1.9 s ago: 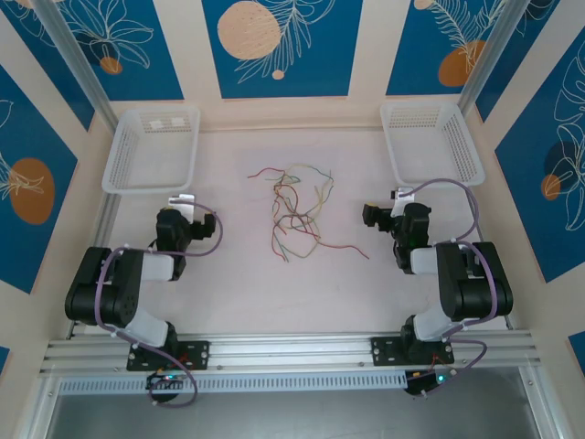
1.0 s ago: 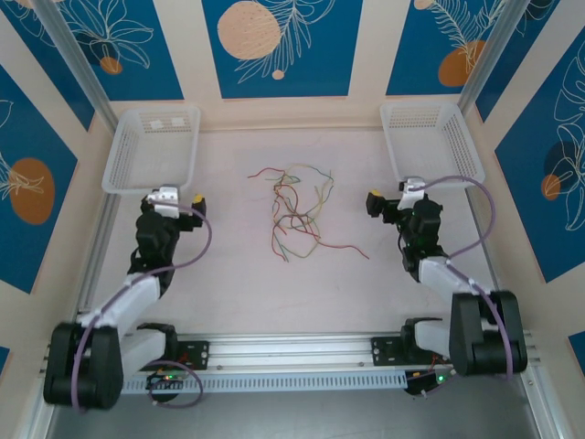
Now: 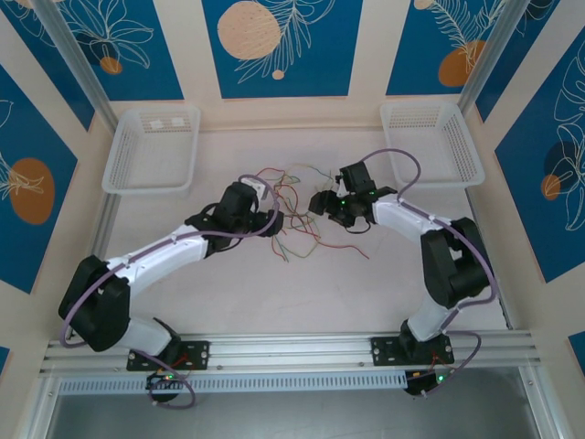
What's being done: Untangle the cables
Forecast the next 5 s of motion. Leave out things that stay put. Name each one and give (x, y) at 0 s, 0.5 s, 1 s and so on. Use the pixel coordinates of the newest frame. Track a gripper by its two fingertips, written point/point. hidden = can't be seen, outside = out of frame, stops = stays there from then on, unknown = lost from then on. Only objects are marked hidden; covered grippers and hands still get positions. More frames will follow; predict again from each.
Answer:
red cable: (309, 237) (306, 233) (300, 229) (296, 228) (292, 227) (291, 228) (295, 226) (292, 227) (291, 225) (283, 223) (274, 217)
green cable: (292, 232) (288, 228) (286, 219) (284, 217) (280, 219) (280, 222) (285, 220) (284, 221) (280, 220) (279, 221) (274, 221)
yellow cable: (300, 238) (293, 231) (292, 224) (290, 225) (286, 229) (286, 231) (292, 229) (291, 230) (290, 229) (284, 230) (277, 229)
robot's left gripper: (255, 212)/(279, 218) (239, 216)/(265, 221) (234, 216)/(262, 220) (224, 217)/(253, 223) (222, 211)/(247, 230) (252, 223)/(260, 231) (247, 219)/(262, 236) (254, 223)/(262, 231) (258, 226)/(258, 226) (260, 225)/(260, 225) (260, 222)/(260, 222)
robot's right gripper: (312, 209)/(329, 216) (307, 222)/(310, 223) (311, 210)/(311, 210) (317, 203)/(317, 203) (306, 215)/(306, 215) (309, 215)/(309, 215) (315, 213)/(315, 213) (312, 215)/(312, 215) (308, 216)/(316, 209) (302, 212)/(314, 201) (262, 236)/(268, 226)

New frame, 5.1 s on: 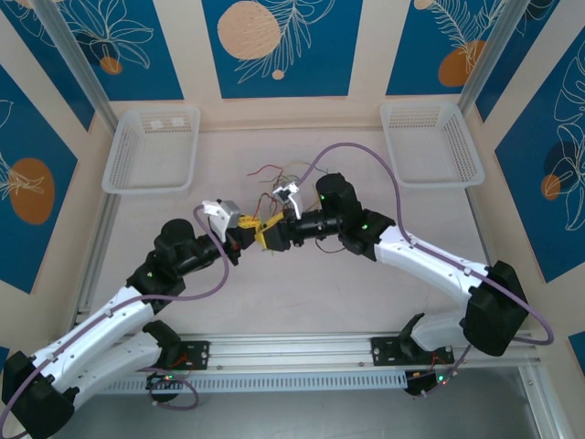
red cable: (272, 216) (262, 200) (226, 211) (219, 210) (199, 209) (178, 191) (165, 152) (154, 130) (150, 131) (154, 137) (158, 143)
green cable: (272, 221) (267, 205) (279, 209) (300, 196) (366, 170) (418, 150) (407, 154) (401, 160) (402, 162) (405, 163) (409, 164)
yellow cable: (276, 229) (276, 210) (298, 210) (338, 201) (383, 195) (418, 180) (420, 165) (408, 171) (410, 173) (418, 172) (425, 171)
robot's left gripper: (261, 222)/(261, 222) (247, 215)/(247, 215) (214, 214)/(214, 214) (199, 212)/(199, 212) (179, 212)/(179, 212) (175, 202)/(175, 202) (156, 148)/(156, 148) (128, 110)/(128, 110) (146, 120)/(146, 120) (154, 118)/(154, 118) (161, 143)/(161, 143)
robot's right gripper: (257, 237)/(263, 228) (266, 224)/(266, 224) (310, 208)/(310, 208) (363, 193)/(363, 193) (397, 189)/(397, 189) (409, 185)/(409, 185) (409, 186)/(409, 186) (410, 192)/(410, 192) (413, 196)/(413, 196) stops

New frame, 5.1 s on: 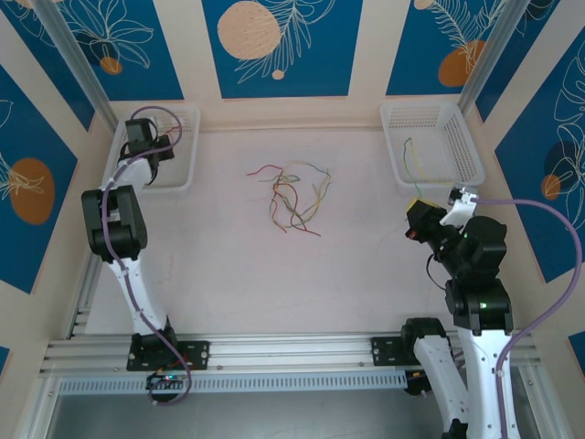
green cable: (409, 165) (410, 164) (410, 163) (415, 156) (422, 144) (429, 133) (425, 144) (417, 163) (415, 170) stops
yellow cable: (426, 171) (427, 170) (427, 169) (430, 162) (432, 150) (435, 138) (434, 141) (430, 149) stops
robot's left gripper: (161, 146)/(161, 146) (162, 155)/(163, 155) (154, 150)/(164, 147) (165, 144)/(188, 139) (253, 215)/(275, 230) (251, 218)/(275, 232) (245, 223)/(269, 237) (244, 223)/(268, 237) (237, 219)/(268, 235) (224, 225)/(248, 228) (224, 225)/(249, 227)
robot's right gripper: (415, 198)/(415, 199) (415, 198)/(415, 198) (415, 198)/(415, 198) (412, 196)/(412, 196) (417, 176)/(417, 176) (436, 150)/(436, 150) (432, 149)/(432, 149) (420, 159)/(434, 163) (406, 146)/(423, 149) (330, 200)/(343, 201) (315, 198)/(327, 203)

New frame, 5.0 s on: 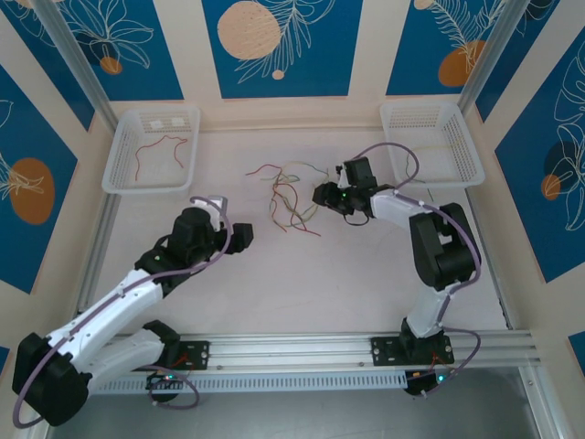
red cable: (271, 190) (270, 196) (275, 177) (270, 201) (265, 225) (264, 233) (264, 242) (263, 240) (261, 237) stops
long green cable: (303, 198) (299, 195) (301, 177) (298, 200) (295, 222) (294, 227) (294, 231) (295, 234) (288, 236) (275, 240) (273, 242)
long yellow cable: (298, 190) (295, 189) (298, 172) (295, 194) (292, 216) (292, 219) (292, 223) (293, 226) (285, 230) (272, 237) (267, 239)
robot's left gripper: (224, 224)/(249, 226) (217, 230)/(243, 231) (212, 226)/(238, 227) (210, 222)/(233, 230) (217, 220)/(236, 231) (215, 216)/(240, 232) (227, 217)/(241, 227) (236, 219)/(236, 220) stops
robot's right gripper: (315, 198)/(327, 202) (317, 191)/(318, 191) (326, 173)/(326, 173) (328, 187)/(328, 187) (325, 208)/(325, 208) (325, 217)/(325, 217) (325, 220)/(325, 220) (323, 210)/(324, 209) (311, 214)/(321, 204) (309, 218)/(330, 194) (306, 221)/(322, 200)

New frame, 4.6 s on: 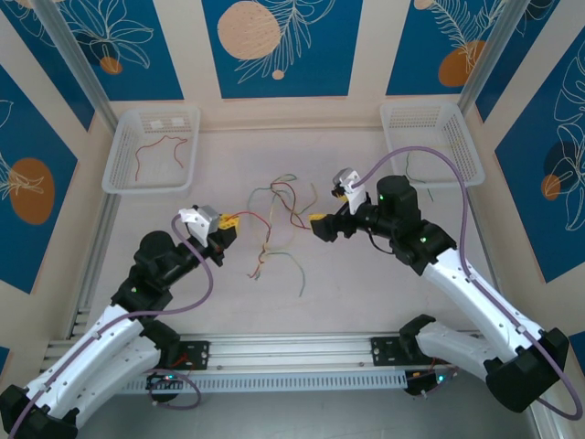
red cable: (258, 236) (258, 237) (258, 237) (258, 237) (257, 233) (247, 218) (240, 214) (234, 211) (224, 214) (216, 217) (205, 211)
long green cable: (272, 241) (273, 243) (272, 243) (270, 243) (283, 233) (294, 203) (318, 202) (342, 200) (364, 201) (387, 203) (419, 198)
long yellow cable: (270, 238) (266, 239) (263, 240) (261, 241) (274, 229) (288, 198) (313, 198) (339, 198) (365, 200) (386, 201) (412, 196)
robot's left gripper: (237, 218)/(238, 218) (237, 218)/(237, 218) (237, 218)/(237, 218) (237, 218)/(237, 218) (234, 220)/(234, 220) (220, 217)/(220, 217) (218, 217)/(219, 217) (211, 216)/(211, 216) (196, 215)/(196, 215) (181, 215)/(181, 215) (160, 220)/(160, 220)
robot's right gripper: (310, 216)/(332, 193) (300, 211)/(316, 197) (282, 195)/(294, 201) (257, 210)/(268, 219) (262, 210)/(262, 210) (306, 186)/(307, 186) (368, 186)/(368, 186) (399, 188)/(400, 188) (428, 185)/(428, 186) (461, 188)/(462, 188) (485, 190)/(485, 190)

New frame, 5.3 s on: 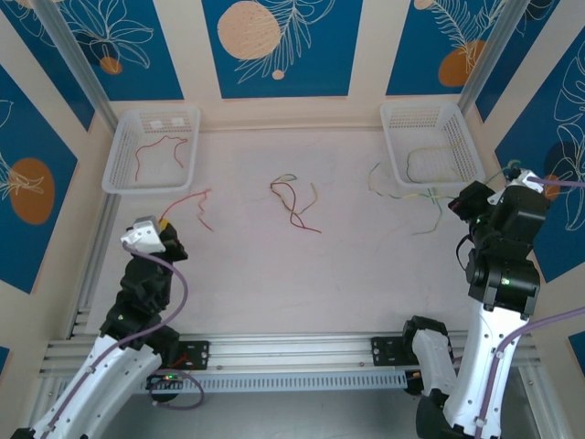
red cable: (193, 205) (183, 168) (161, 140) (160, 152) (155, 160) stops
long green cable: (443, 190) (388, 185) (387, 185) (383, 196) (354, 206) (312, 221) (288, 229) (278, 233) (284, 234) (286, 239) (288, 242)
long yellow cable: (437, 187) (391, 183) (387, 183) (386, 193) (354, 202) (310, 218) (287, 227) (275, 232) (279, 232) (281, 236) (283, 240)
robot's left gripper: (164, 220)/(164, 220) (155, 176)/(156, 176) (130, 133)/(131, 133) (135, 152)/(147, 149) (141, 147)/(170, 140) (245, 200)/(262, 223) (250, 192)/(272, 214) (266, 189)/(277, 198) (271, 190)/(274, 193) (251, 180)/(267, 194) (261, 166)/(282, 195)
robot's right gripper: (475, 185)/(476, 186) (442, 180)/(442, 180) (438, 183)/(439, 183) (434, 184)/(435, 184) (407, 183)/(407, 183) (335, 193)/(335, 193) (311, 202)/(311, 202) (310, 213)/(310, 213) (315, 205)/(315, 205) (320, 211)/(320, 211) (322, 220)/(322, 220)

